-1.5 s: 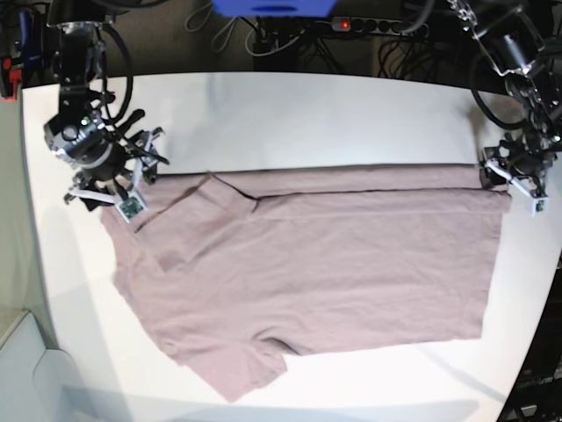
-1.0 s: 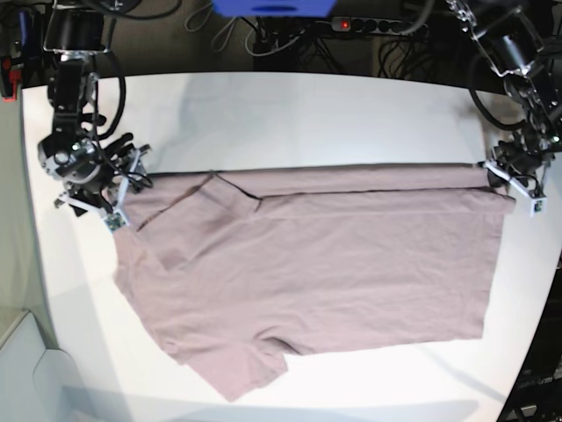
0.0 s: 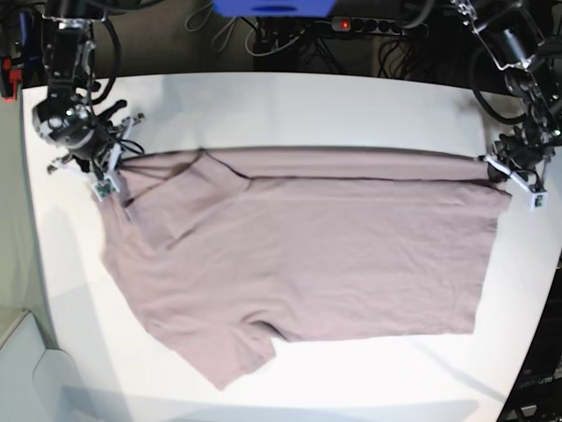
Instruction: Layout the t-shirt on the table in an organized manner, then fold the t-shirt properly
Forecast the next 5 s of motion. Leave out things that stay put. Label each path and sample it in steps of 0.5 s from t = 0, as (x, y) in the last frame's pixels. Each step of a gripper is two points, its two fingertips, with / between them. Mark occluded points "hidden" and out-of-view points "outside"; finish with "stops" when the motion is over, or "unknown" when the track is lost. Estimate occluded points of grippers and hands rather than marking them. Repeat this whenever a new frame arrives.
mauve t-shirt: (294, 250) (294, 247) (294, 244) (294, 241) (296, 225) (298, 209) (300, 193) (302, 190) stops
robot's left gripper: (493, 175)/(491, 175) (497, 144)/(495, 144) (503, 134)/(501, 134) (528, 187)/(526, 187) (524, 150)/(522, 150) (516, 124)/(514, 123) (516, 122)/(514, 121) (530, 115)/(510, 112) outside/(537, 129) outside/(559, 183) outside/(548, 207)
robot's right gripper: (117, 167)/(115, 168) (116, 127)/(114, 129) (111, 134)/(108, 136) (86, 203)/(84, 205) (113, 136)/(111, 138) (121, 97)/(119, 98) (127, 89)/(125, 91) (137, 80)/(113, 98) (134, 87)/(109, 106) (100, 184)/(70, 201) (143, 267)/(115, 279)

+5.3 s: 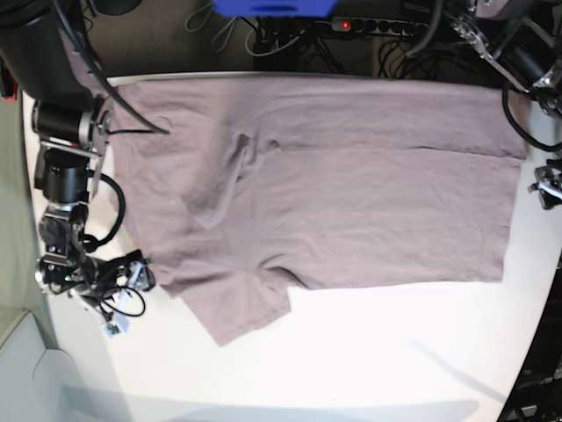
mauve t-shirt: (304, 188) (304, 188) (304, 188) (304, 188) (304, 188) (304, 188) (297, 184) (292, 173) (287, 160) (284, 150) (283, 142)
robot's left gripper: outside/(545, 205) (560, 207)/(538, 214) (545, 234)/(523, 243) (516, 259)/(494, 269) (502, 254)/(480, 261) (490, 257)/(489, 257) (484, 249)/(483, 250) (491, 251)/(490, 251) (505, 239)/(503, 239) (507, 211)/(505, 211) (507, 192)/(505, 192)
robot's right gripper: (153, 284)/(125, 293) (173, 266)/(145, 273) (159, 265)/(157, 266) (160, 263)/(159, 264) (158, 263)/(156, 263) (157, 264)/(155, 264) (135, 268)/(133, 268) (114, 246)/(112, 246) (104, 224)/(102, 224) (103, 198)/(101, 199) (116, 161)/(114, 162)

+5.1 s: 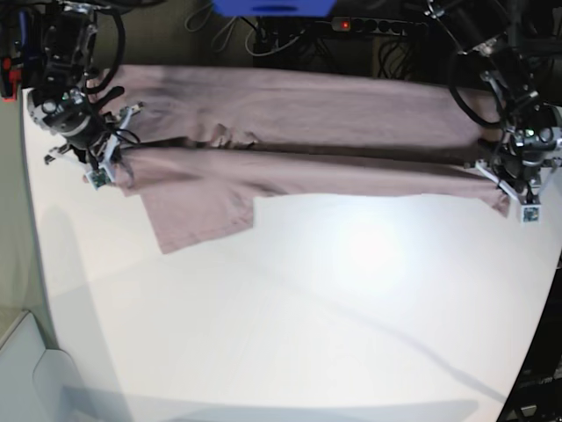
robot's left gripper: (506, 188)/(505, 188) (517, 200)/(516, 200) (494, 174)/(493, 174) (490, 170)/(489, 170) stops
robot's right gripper: (117, 161)/(115, 162) (118, 163)/(116, 164) (117, 164)/(115, 165) (109, 158)/(107, 159) (112, 153)/(91, 164) (93, 184)/(65, 200) (157, 210)/(132, 225) (168, 207)/(155, 215) (140, 215)/(138, 216) (113, 172)/(111, 173) (102, 140)/(100, 141)

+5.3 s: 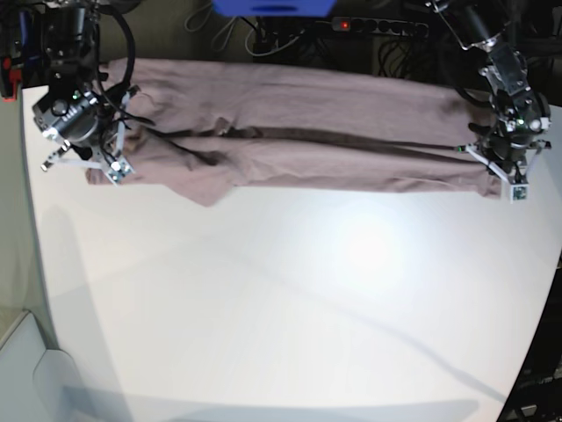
mauve t-shirt: (286, 130) (286, 130) (286, 130) (286, 127) (286, 124) (286, 124) (286, 124) (288, 130) (285, 146) (281, 161) (281, 160)
robot's left gripper: (490, 169)/(489, 169) (490, 169)/(489, 169) (490, 169)/(489, 169) (490, 169)/(489, 169) (490, 169)/(489, 169) (490, 169)/(489, 169) (491, 169)/(490, 169) (490, 172)/(488, 172) (482, 203)/(480, 203) (486, 191)/(485, 191) (488, 191)/(487, 191)
robot's right gripper: (107, 143)/(104, 145) (128, 150)/(104, 168) (123, 147)/(104, 159) (97, 162)/(95, 163) (101, 131)/(100, 132) (111, 124)/(89, 139) (95, 133)/(70, 152) (122, 143)/(121, 143) (122, 192)/(121, 193) (89, 213)/(66, 227) (175, 207)/(147, 228)

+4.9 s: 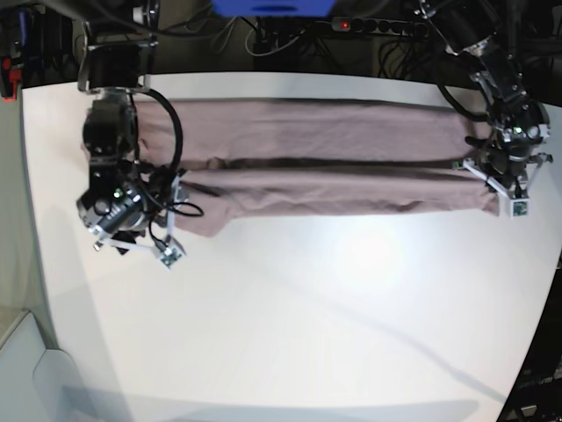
robot's left gripper: (490, 189)/(488, 189) (489, 192)/(487, 192) (488, 191)/(486, 191) (487, 191)/(486, 191) (487, 191)/(486, 191) (487, 191)/(486, 191) (485, 192)/(483, 192) (484, 190)/(483, 190) (486, 171)/(485, 171) (519, 171)/(482, 172) (529, 139)/(497, 140)
robot's right gripper: (172, 206)/(144, 227) (177, 196)/(163, 206) (147, 218)/(145, 219) (132, 187)/(131, 188) (147, 198)/(121, 219) (163, 194)/(145, 207) (115, 213)/(113, 214) (122, 170)/(121, 171) (137, 161)/(119, 172) stops

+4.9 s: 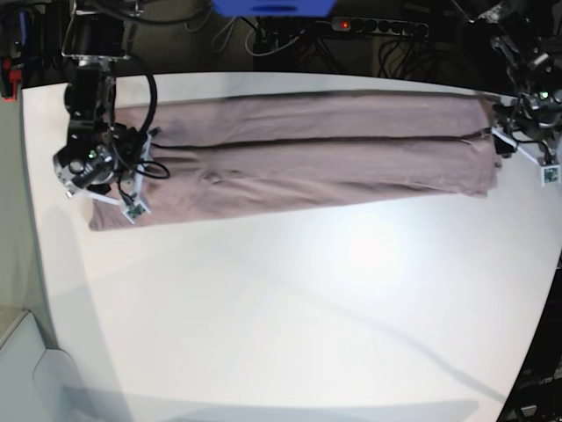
mauve t-shirt: (286, 155) (286, 155) (286, 155) (286, 155) (286, 155) (286, 155) (292, 162) (272, 162) (252, 163) (246, 163) (243, 163)
robot's left gripper: (537, 146)/(505, 150) (516, 140)/(486, 141) (523, 146)/(492, 146) (515, 144)/(487, 149) (508, 140)/(481, 146) (490, 146)/(488, 147) (502, 177)/(500, 177) (411, 198)/(408, 198) (272, 188)/(269, 187) (261, 186)/(258, 186) (251, 169)/(249, 168)
robot's right gripper: (140, 161)/(120, 174) (144, 161)/(124, 174) (145, 160)/(125, 172) (146, 157)/(126, 169) (146, 157)/(126, 169) (146, 157)/(126, 169) (146, 156)/(127, 169) (150, 156)/(130, 168) (159, 156)/(140, 169) stops

